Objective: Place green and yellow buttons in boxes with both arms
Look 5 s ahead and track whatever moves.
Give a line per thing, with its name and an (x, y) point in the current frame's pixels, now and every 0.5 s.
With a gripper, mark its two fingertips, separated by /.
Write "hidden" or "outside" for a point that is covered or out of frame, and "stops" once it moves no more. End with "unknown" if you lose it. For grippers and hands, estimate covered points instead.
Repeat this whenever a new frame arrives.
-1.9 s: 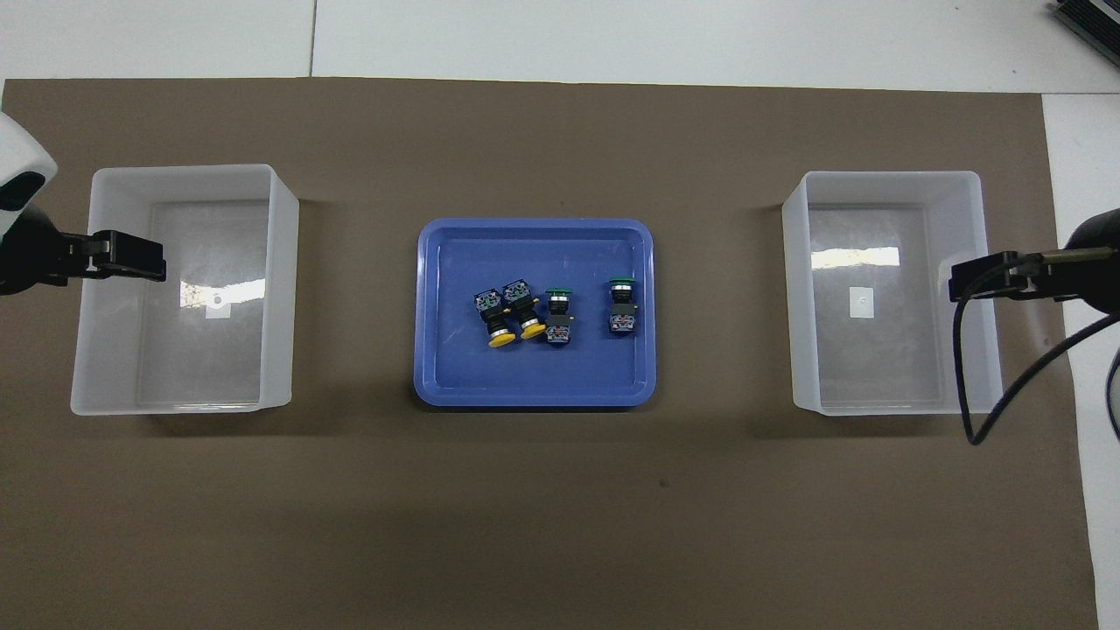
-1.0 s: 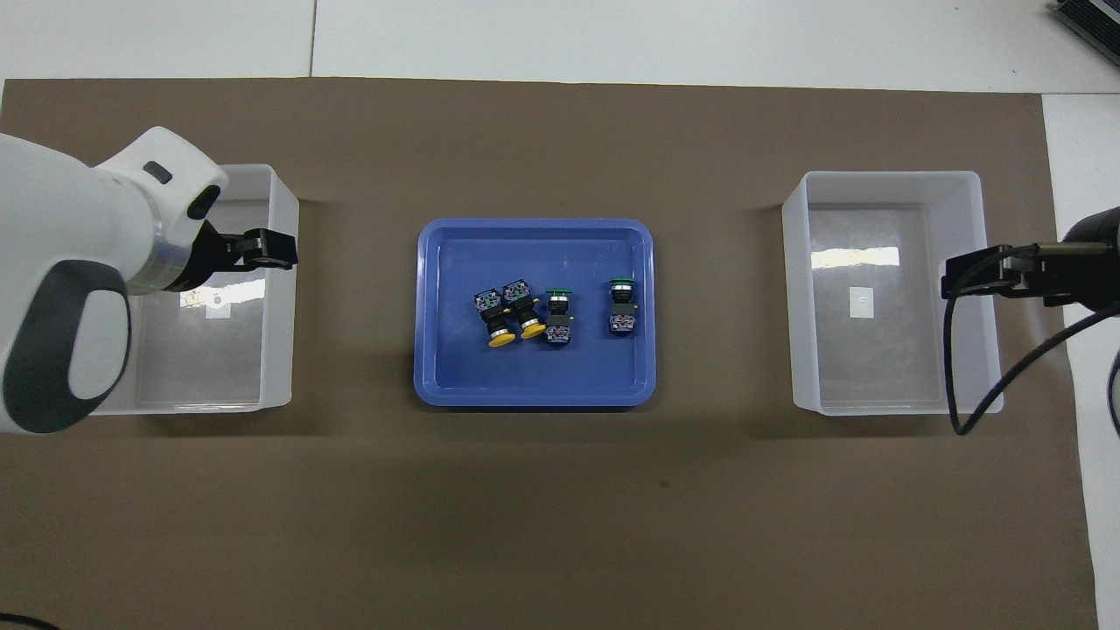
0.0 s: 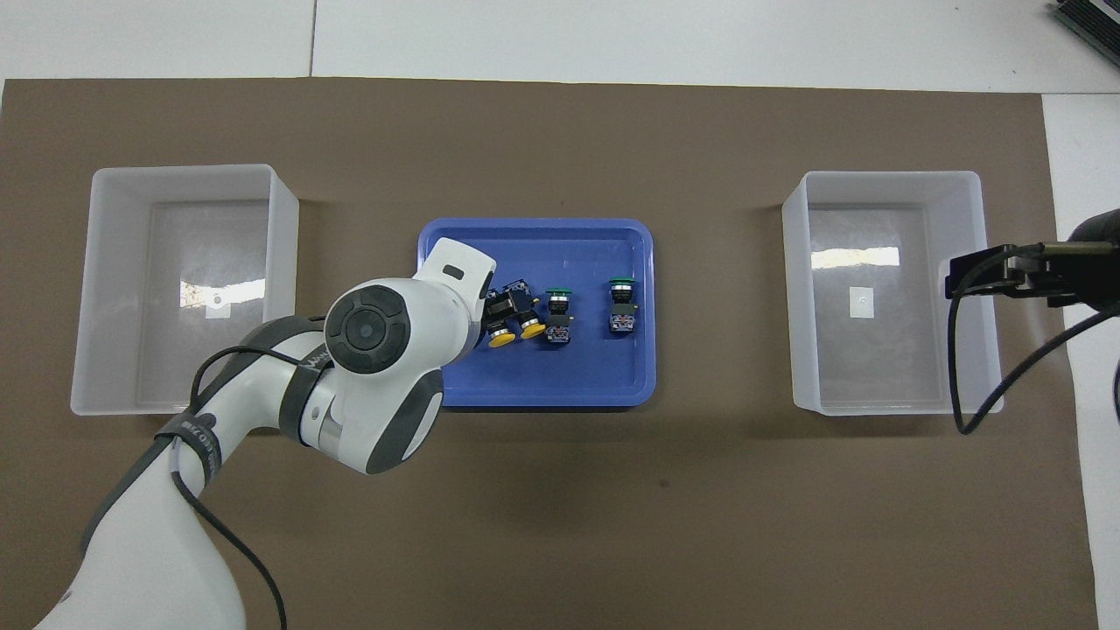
yellow button: (495, 317) (497, 319) (497, 319) (496, 318) (486, 308) (446, 286) (342, 267) (226, 273) (195, 297) (206, 310) (235, 326)
green button: (621, 306) (621, 306) (621, 306) (621, 306) (621, 306) (619, 306) (612, 305) (647, 281) (798, 238) (881, 241) (866, 235)
robot's left gripper: (510, 304)/(453, 327) (521, 311)/(466, 333) (514, 310)/(470, 328) (509, 315)/(474, 329) (500, 317)/(481, 325) (463, 280)/(443, 290) (360, 267)/(336, 276) (231, 283)/(205, 286) (210, 305)/(186, 307) (218, 319)/(194, 319) (223, 317)/(175, 317)
robot's right gripper: (1050, 296)/(954, 289) (1041, 285)/(945, 279) (918, 259)/(831, 255) (779, 250)/(705, 245) (683, 264)/(615, 257) (659, 297)/(596, 292) (628, 313)/(581, 311) (642, 284)/(616, 281) (813, 251)/(783, 245) (897, 254)/(868, 252) (882, 243)/(849, 241)

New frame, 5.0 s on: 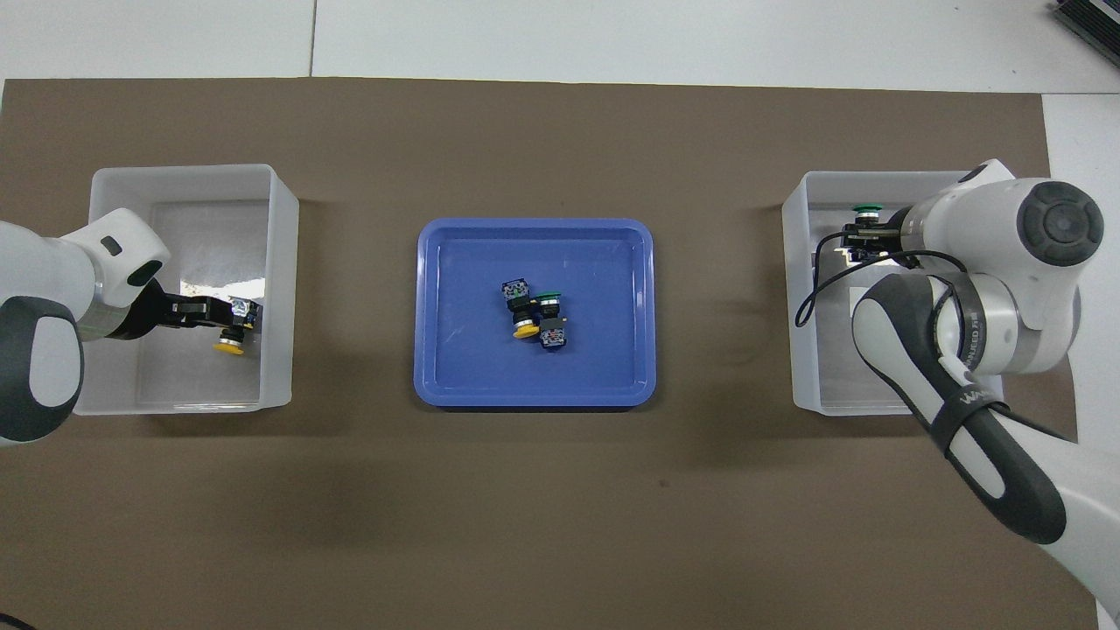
green button: (551, 320) (551, 320) (551, 320) (551, 320) (551, 320) (551, 320) (550, 319) (572, 301) (747, 243) (841, 237) (899, 237)
robot's left gripper: (223, 317)/(176, 318) (222, 302)/(171, 304) (334, 293)/(289, 305) (421, 286)/(383, 303) (476, 289)/(443, 307) (475, 284)/(442, 303) (475, 284)/(442, 303) (484, 287)/(451, 306) (519, 299)/(486, 316) (540, 315)/(508, 331) (539, 318)/(513, 330)
robot's right gripper: (881, 243)/(850, 241) (880, 227)/(813, 224) (734, 236)/(666, 236) (641, 261)/(577, 266) (595, 288)/(535, 295) (578, 299)/(534, 304) (573, 295)/(539, 296) (576, 291)/(555, 291) (750, 229)/(726, 228) (889, 223)/(865, 224) (898, 225)/(877, 225)

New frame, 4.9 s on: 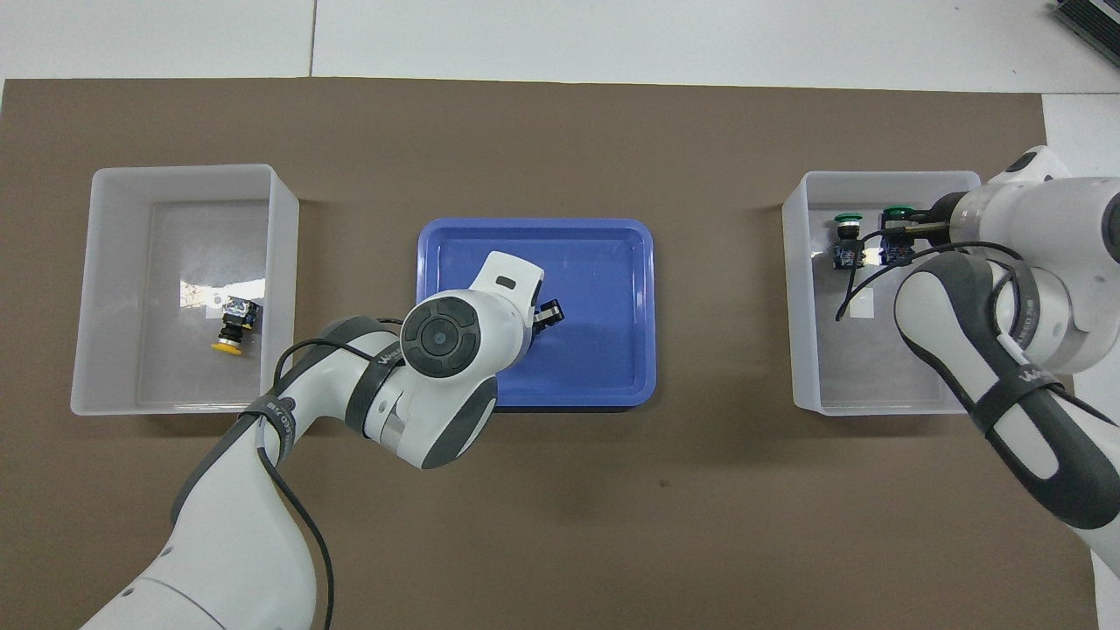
yellow button: hidden (520, 301) (463, 251) (327, 236) (215, 261) (165, 264) (174, 285) (184, 300) stops
green button: (898, 236) (904, 241) (909, 253) stops
robot's left gripper: (540, 318)/(513, 330) (525, 309)/(501, 320) (469, 259)/(444, 271) (342, 251)/(312, 259) (221, 291)/(189, 291) (158, 294)/(127, 291) (165, 308)/(135, 307) (179, 315)/(136, 313) (187, 295)/(144, 296) (213, 277)/(166, 281) (184, 296)/(109, 301)
robot's right gripper: (902, 224)/(880, 225) (910, 224)/(864, 225) (930, 229)/(866, 225) (947, 240)/(871, 232) (1034, 261)/(945, 250) (1045, 267)/(953, 256) stops

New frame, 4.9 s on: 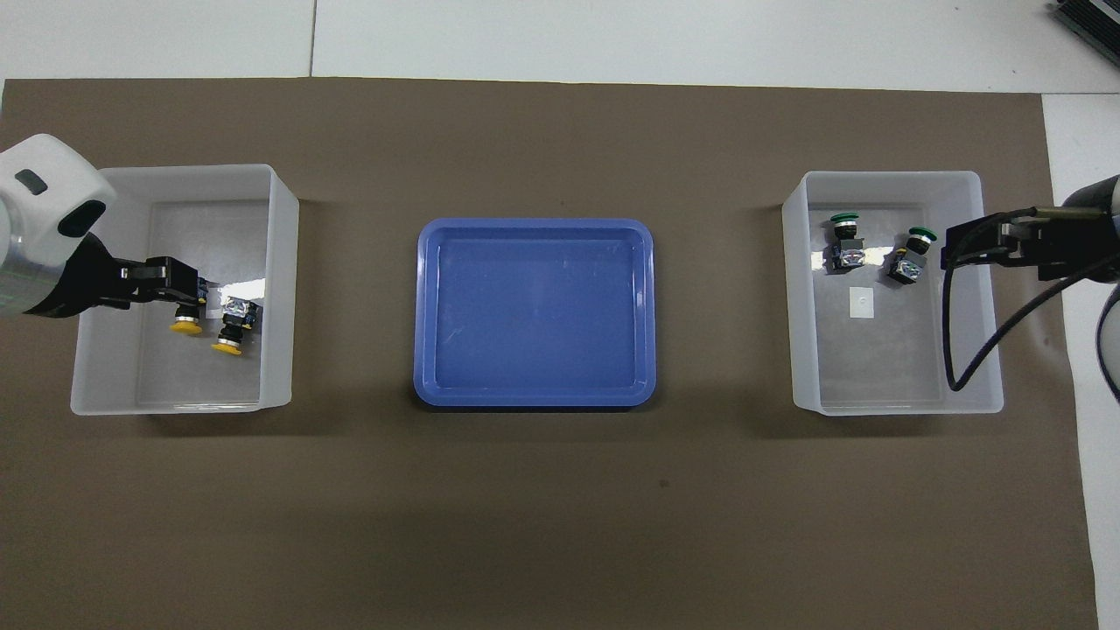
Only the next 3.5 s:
robot's left gripper: (187, 292)/(124, 297) (182, 297)/(89, 304) (175, 286)/(82, 294) stops

